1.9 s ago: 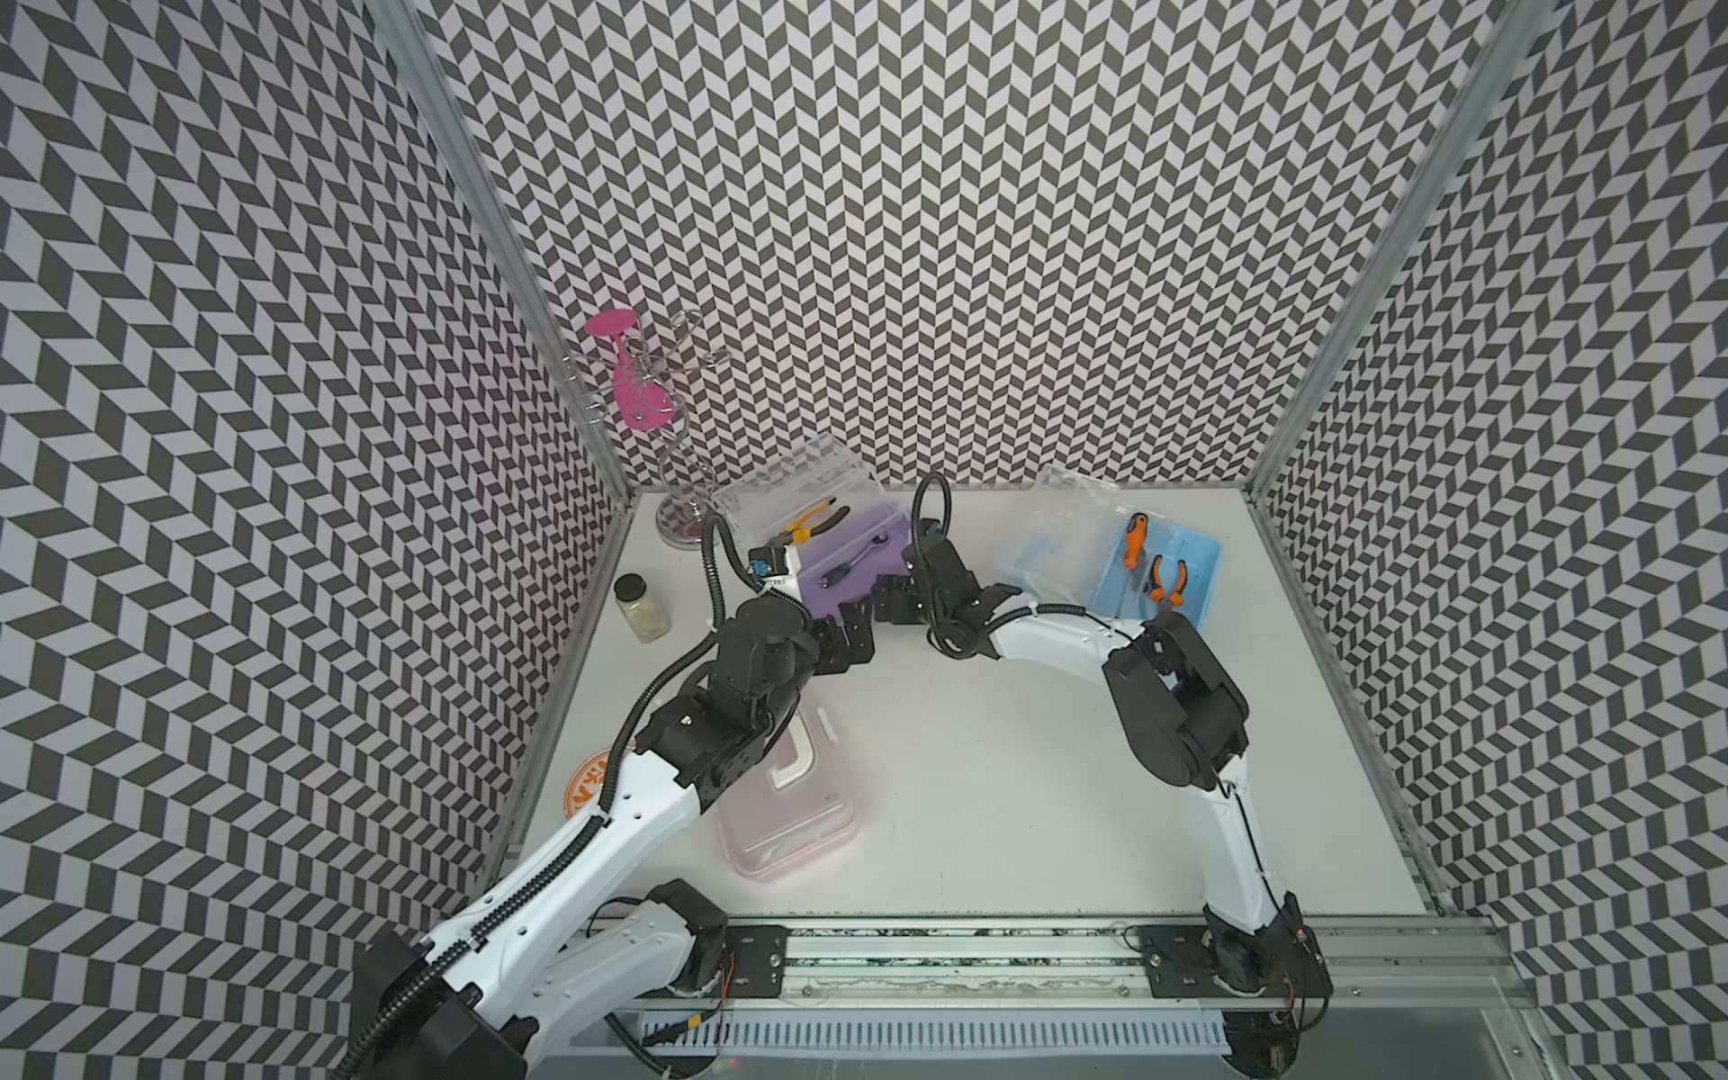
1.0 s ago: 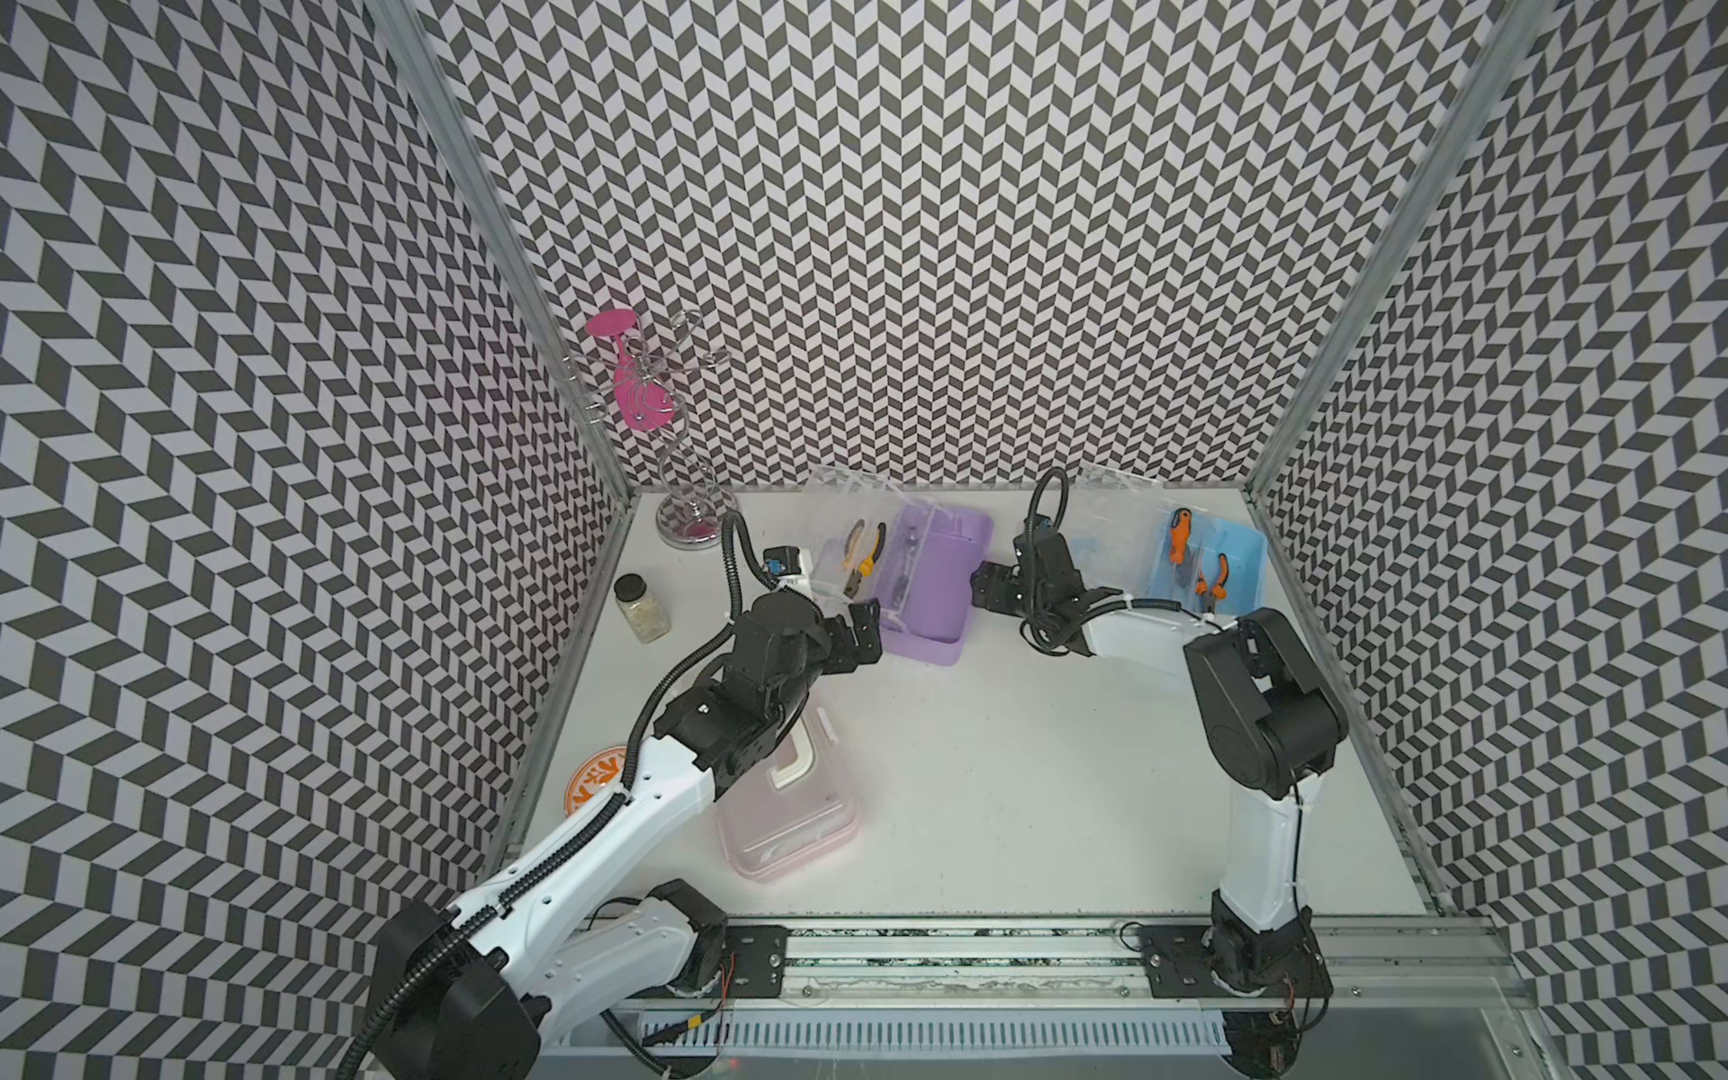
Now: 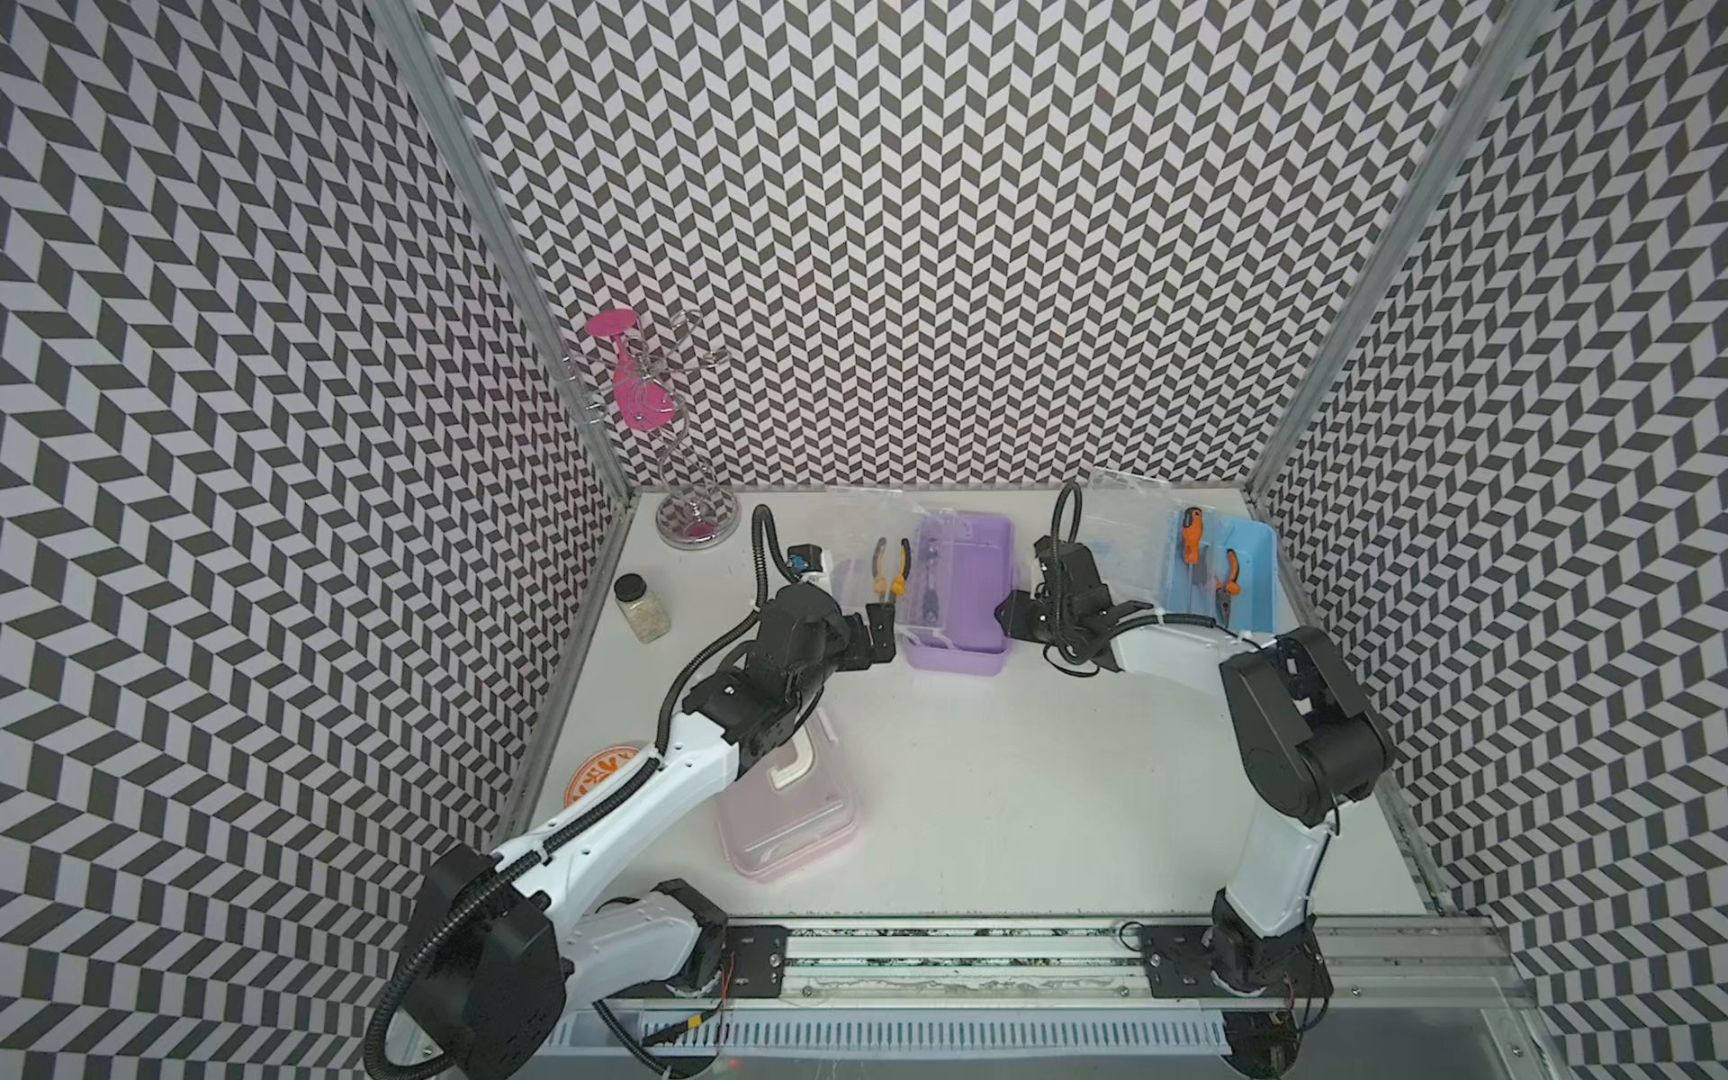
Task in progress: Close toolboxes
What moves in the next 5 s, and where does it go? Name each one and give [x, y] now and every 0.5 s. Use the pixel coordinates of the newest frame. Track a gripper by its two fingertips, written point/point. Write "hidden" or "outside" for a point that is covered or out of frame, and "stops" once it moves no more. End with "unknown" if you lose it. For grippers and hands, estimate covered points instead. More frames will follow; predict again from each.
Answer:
purple toolbox with clear lid: [926, 580] [941, 594] [948, 599] [948, 599] [948, 599] [952, 599] [958, 597] stops
robot's left gripper: [823, 612]/[890, 606] [835, 577]/[900, 569] [824, 557]/[885, 544] [831, 561]/[889, 549] [840, 558]/[897, 546] [850, 557]/[907, 547] [863, 553]/[922, 546] [900, 546]/[960, 544] [902, 544]/[963, 543] [906, 542]/[970, 555] [916, 530]/[980, 552]
robot's right gripper: [1002, 611]/[1017, 614] [1033, 627]/[1049, 631] [1028, 640]/[1056, 647] [1021, 629]/[1061, 641] [1008, 593]/[1052, 608] [1004, 592]/[1048, 609] [1003, 603]/[1045, 621] stops

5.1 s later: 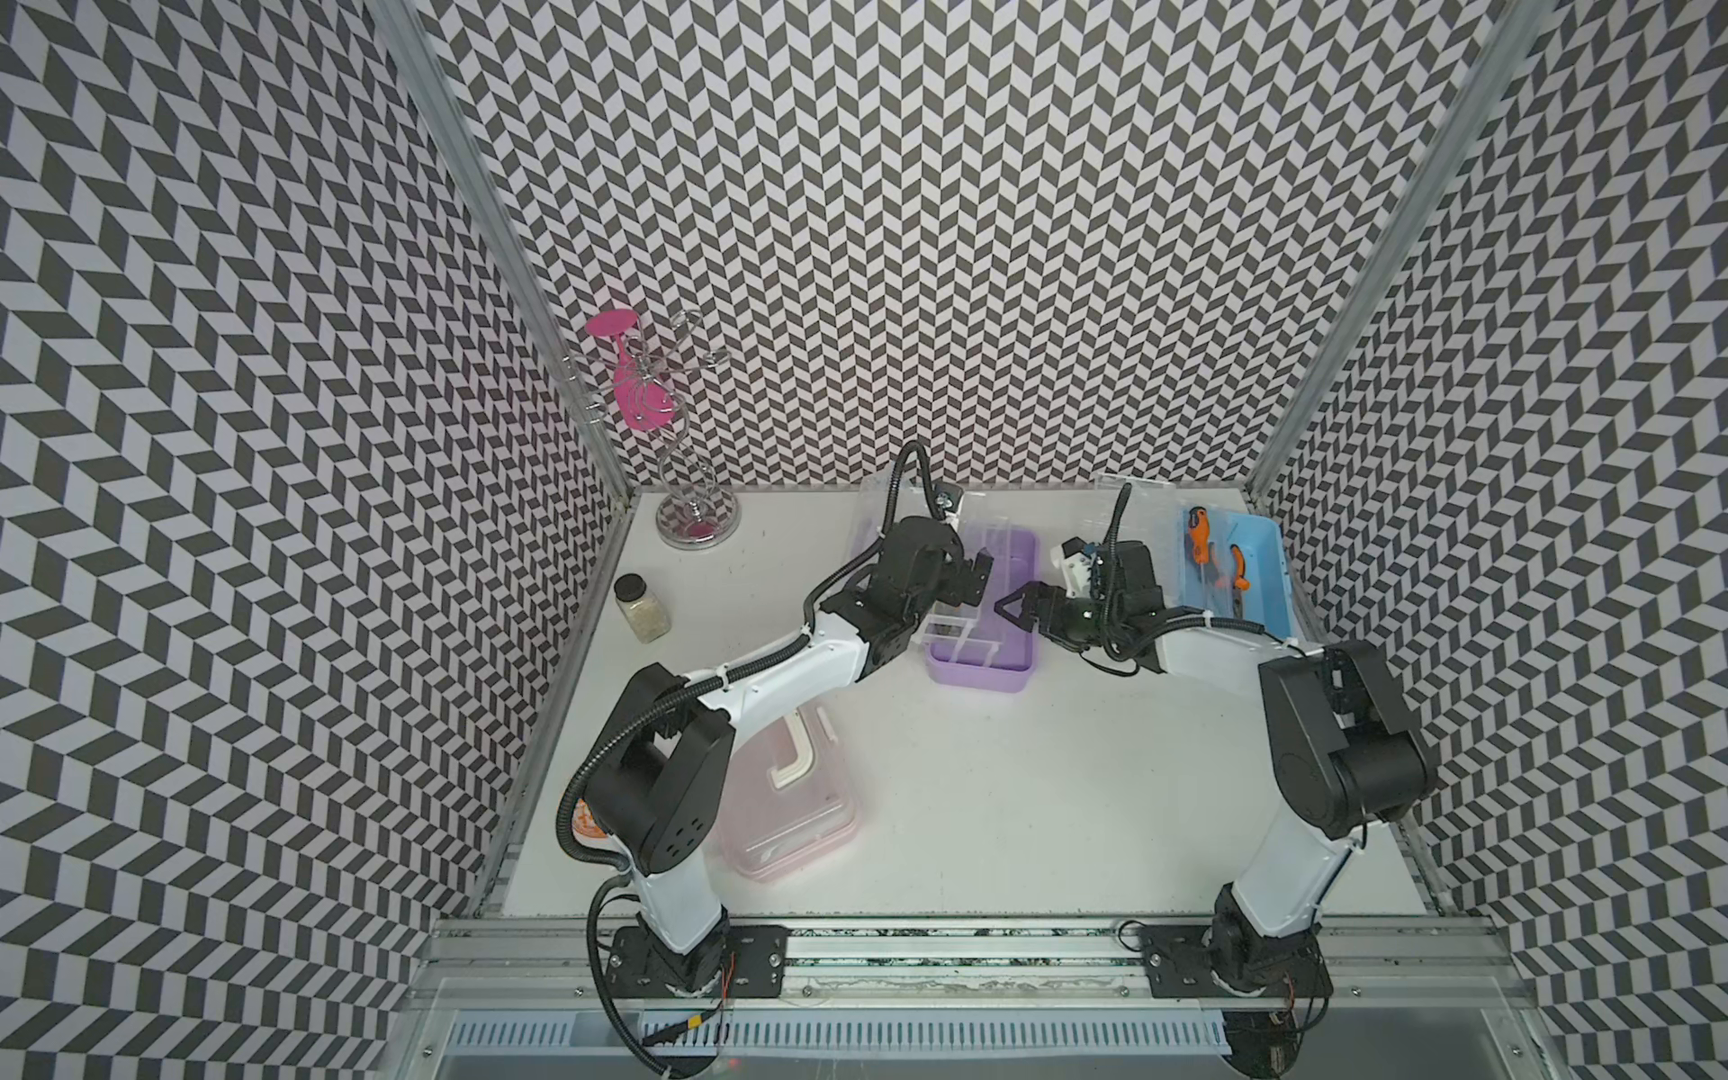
robot's left gripper: [918, 527]/[982, 550] [847, 502]/[918, 507] [851, 530]/[917, 534] [909, 548]/[972, 560] [941, 556]/[1005, 575] [943, 560]/[1007, 584] [925, 547]/[990, 568] [920, 556]/[984, 576] stops

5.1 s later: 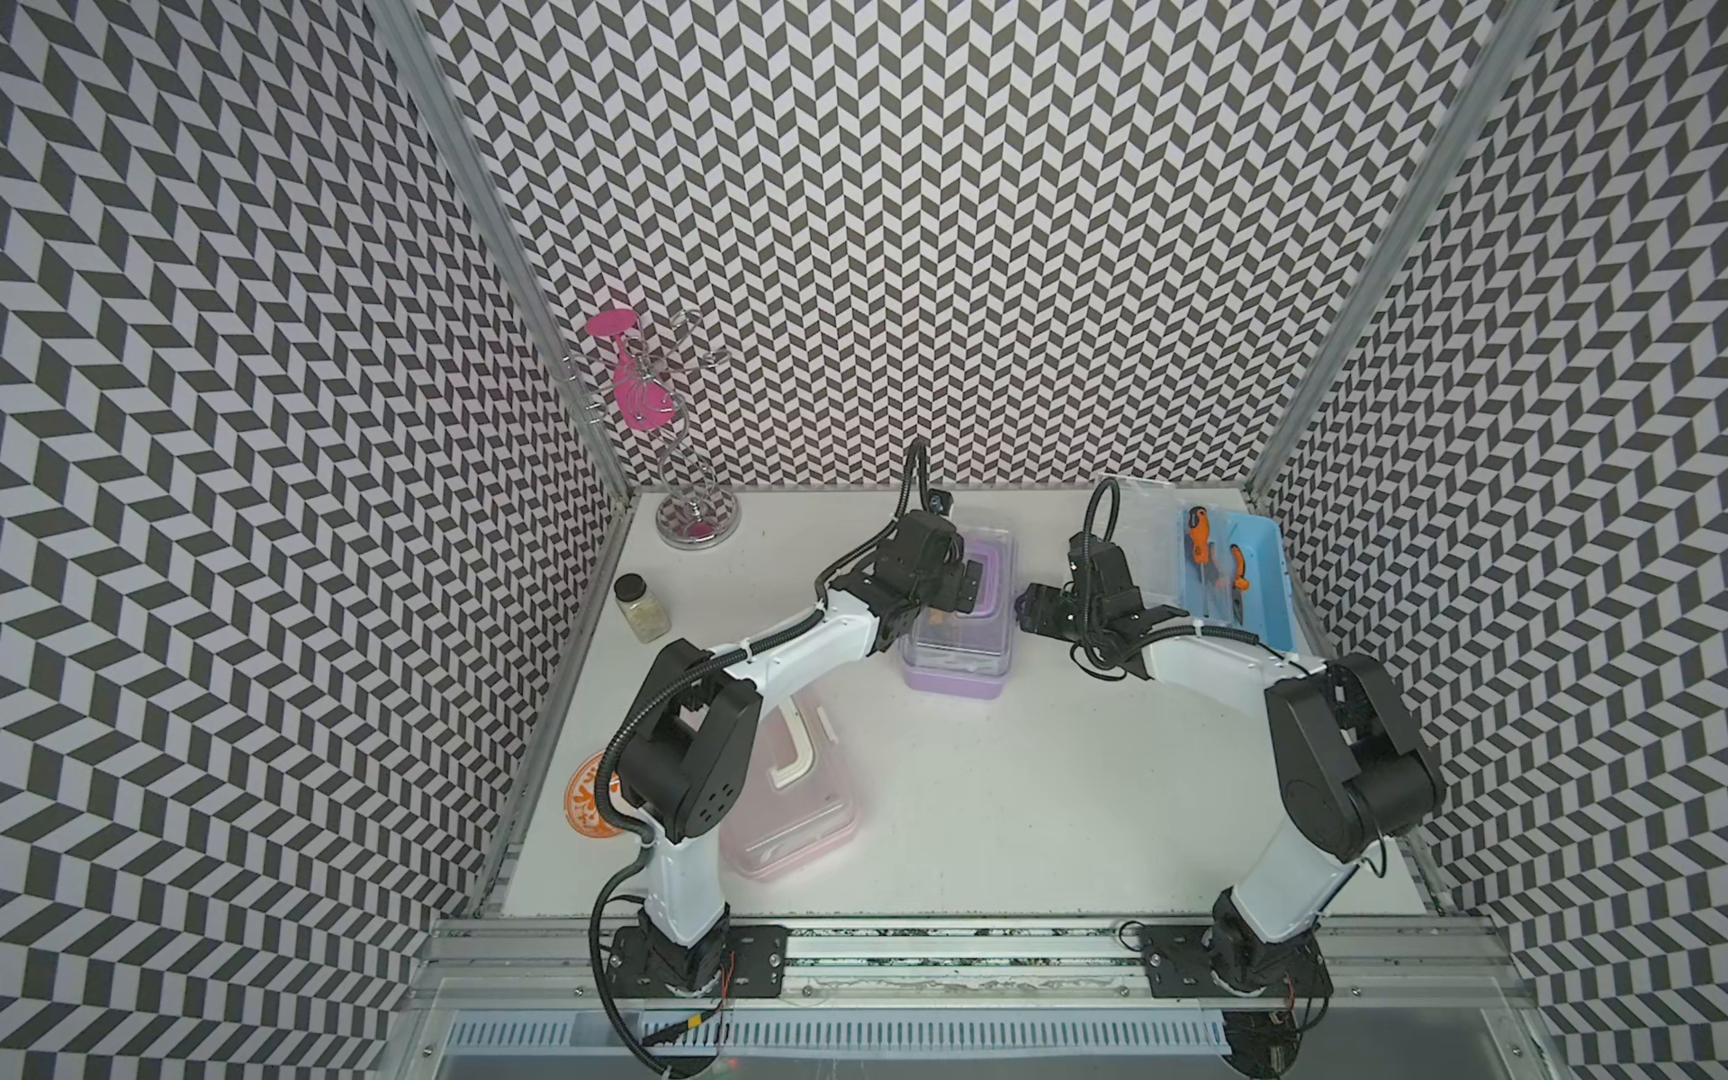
robot's left gripper: [907, 552]/[969, 569] [898, 550]/[959, 560] [911, 565]/[971, 573] [912, 588]/[972, 597] [897, 598]/[960, 608] [891, 584]/[954, 596] [907, 567]/[969, 580] stops
robot's right gripper: [1019, 602]/[1058, 611] [1011, 585]/[1049, 596] [990, 597]/[1020, 607] [983, 603]/[1013, 611] [959, 633]/[989, 636] [957, 647]/[988, 649] [995, 601]/[1021, 606] [983, 620]/[1007, 626] stops

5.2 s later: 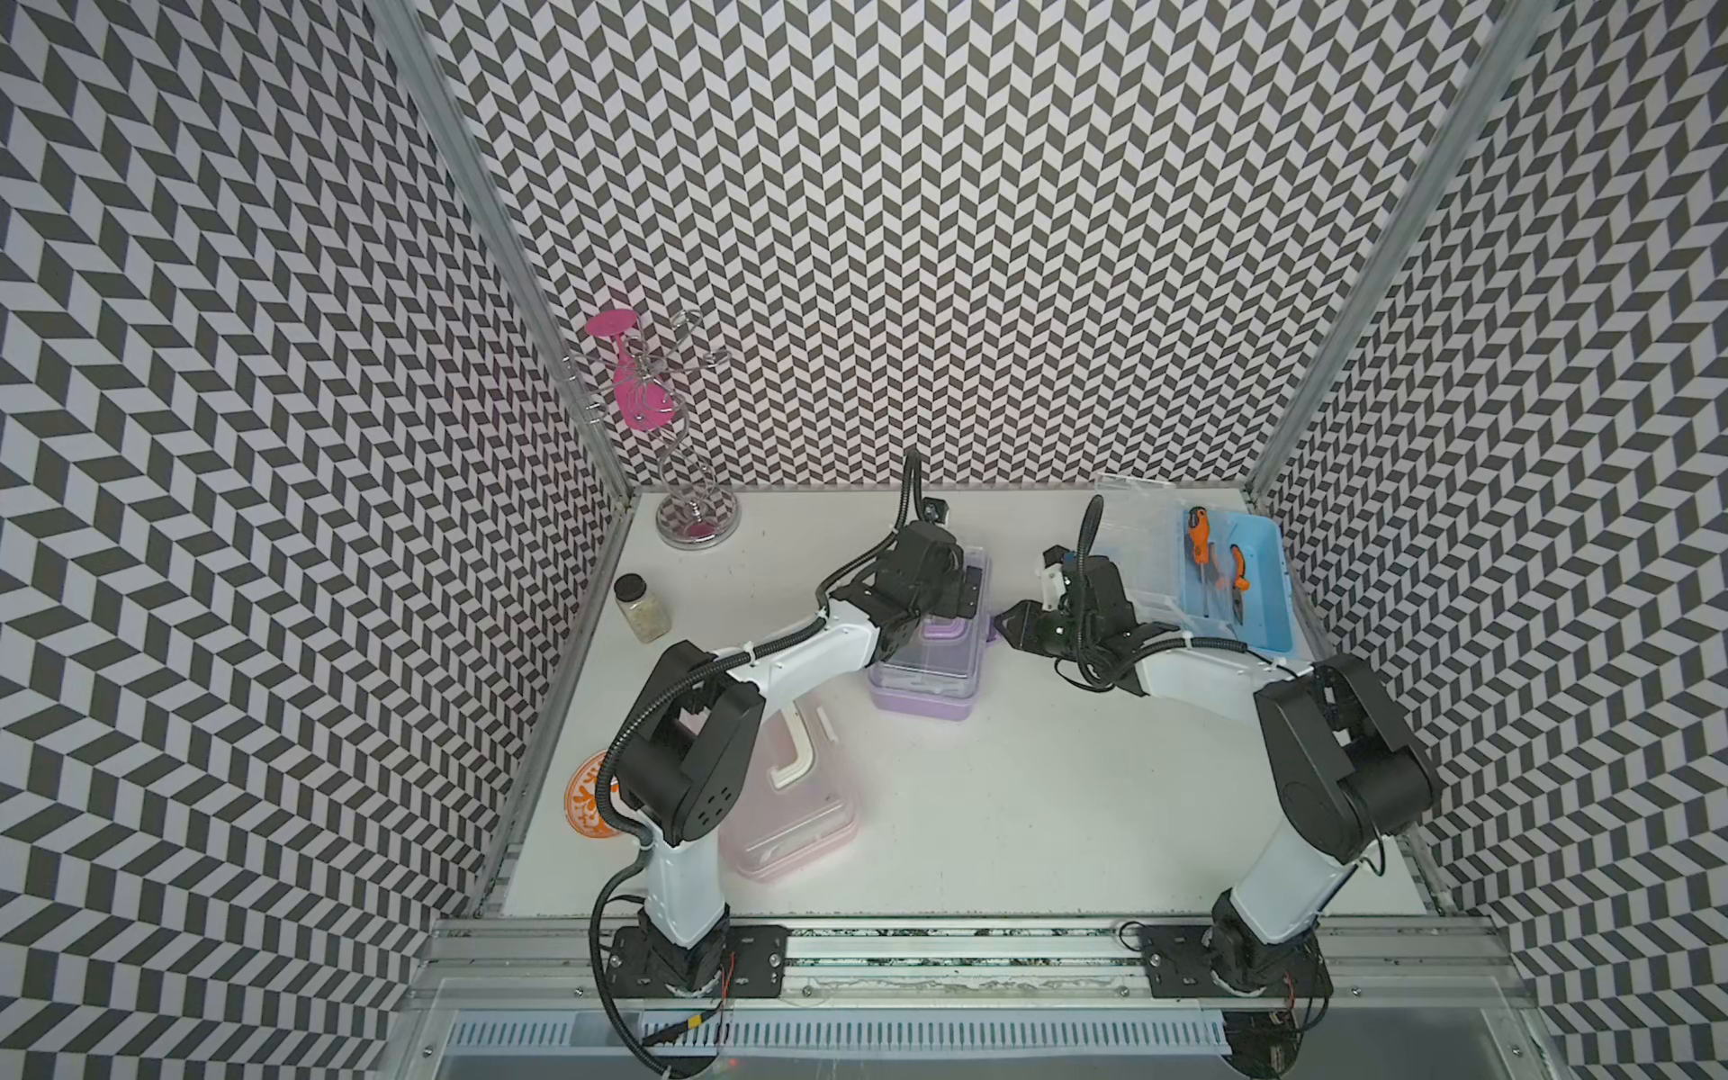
robot's right gripper: [998, 620]/[1009, 623] [994, 621]/[1009, 626] [992, 629]/[1004, 633] [997, 631]/[1004, 634] [1003, 627]/[1011, 630] [994, 617]/[1006, 621] [988, 611]/[1001, 615] [989, 602]/[1000, 607] [1011, 602]/[1025, 608] [1012, 631]/[1037, 640] [979, 658]/[1021, 664]

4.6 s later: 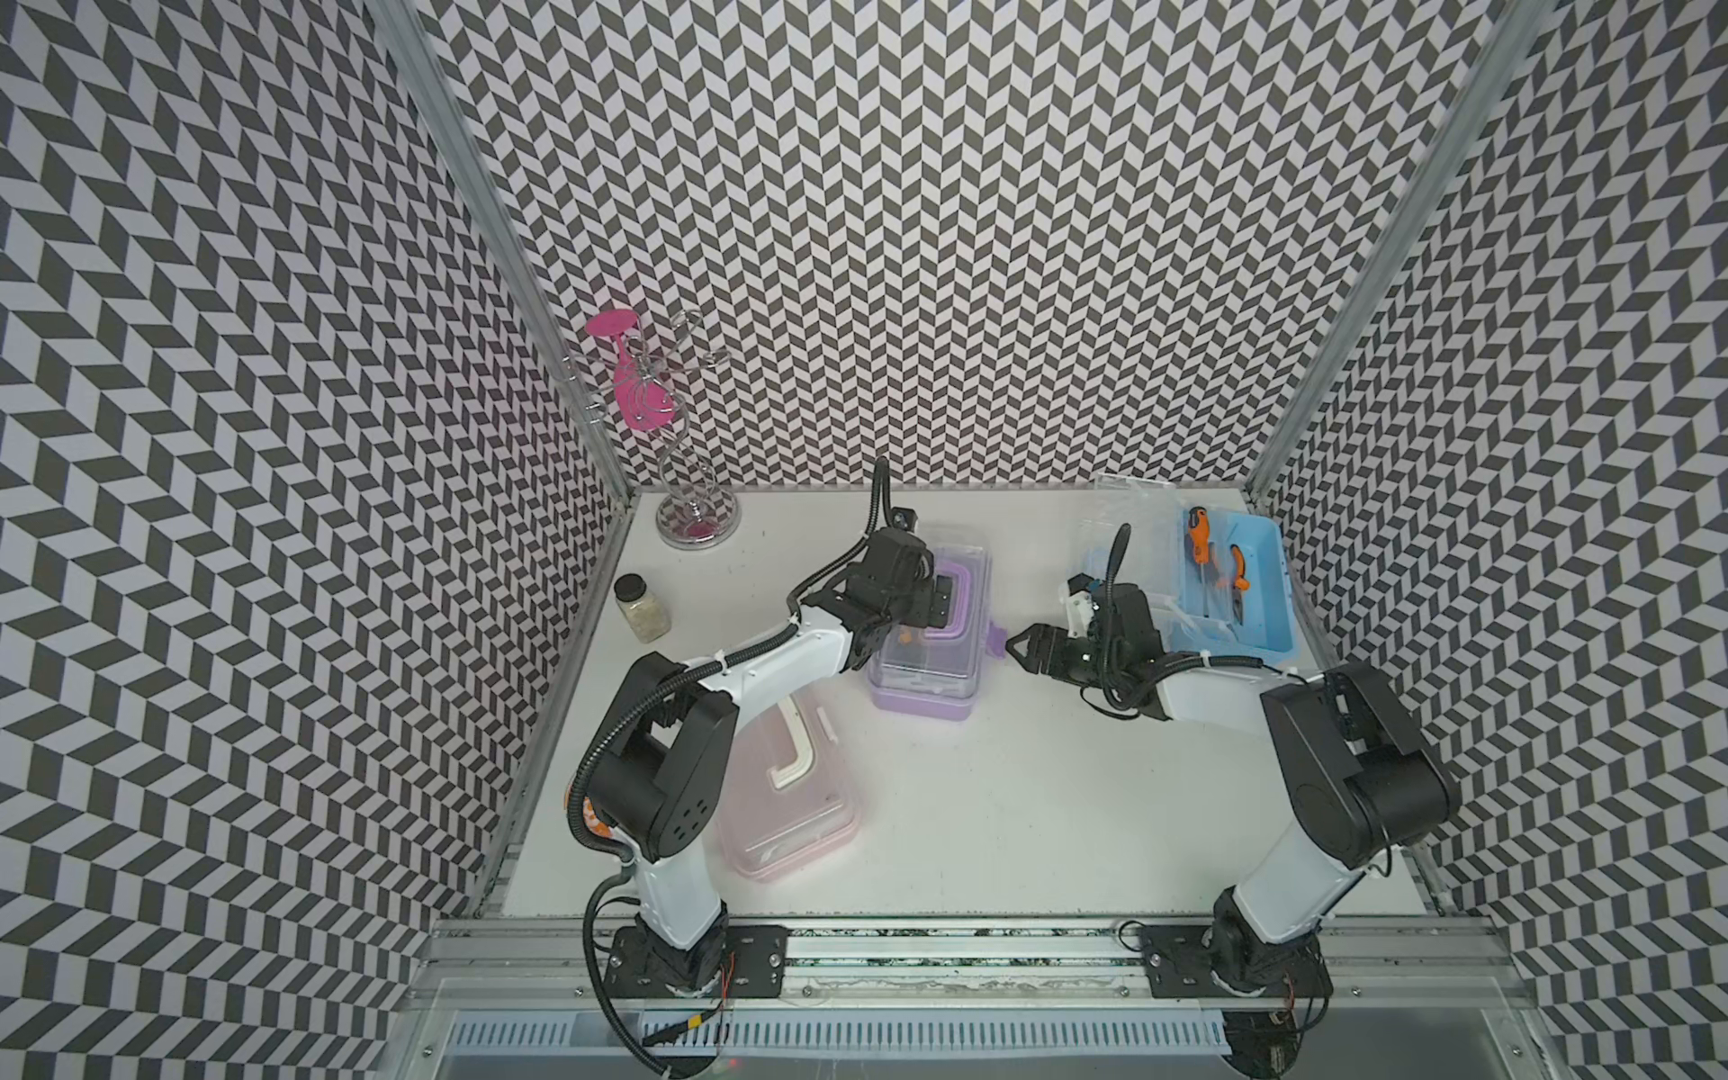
robot's right gripper: [1007, 644]/[1040, 654] [978, 656]/[1022, 661] [991, 644]/[1038, 652] [990, 642]/[1037, 645] [984, 646]/[1031, 647] [1002, 631]/[1053, 634] [994, 614]/[1045, 613] [968, 642]/[1013, 628] [982, 657]/[1031, 637] [967, 654]/[1016, 630] [983, 631]/[1038, 614]

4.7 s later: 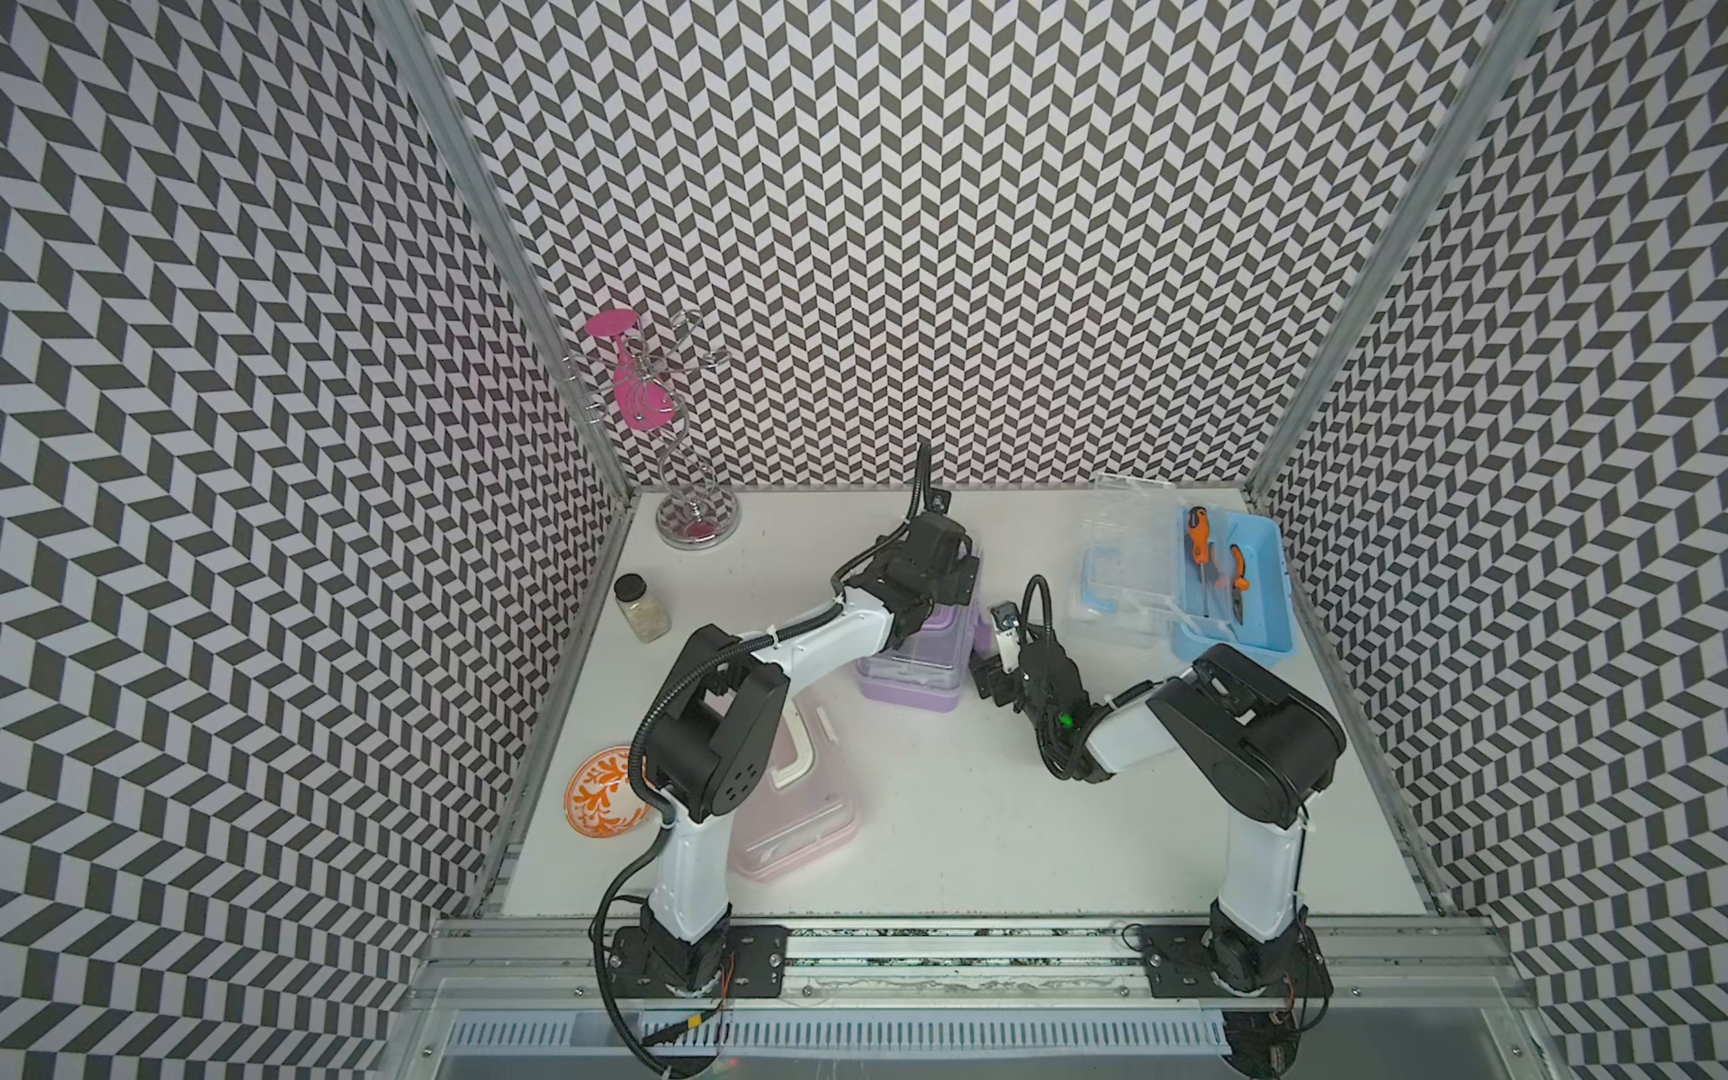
robot's left gripper: [900, 549]/[961, 564] [899, 549]/[961, 563] [897, 549]/[959, 563] [891, 554]/[952, 569] [869, 565]/[931, 575] stops
robot's right gripper: [972, 648]/[1023, 626] [990, 625]/[1046, 611] [990, 607]/[1044, 598] [986, 603]/[1022, 606] [975, 604]/[995, 608] [973, 609]/[987, 615] stops

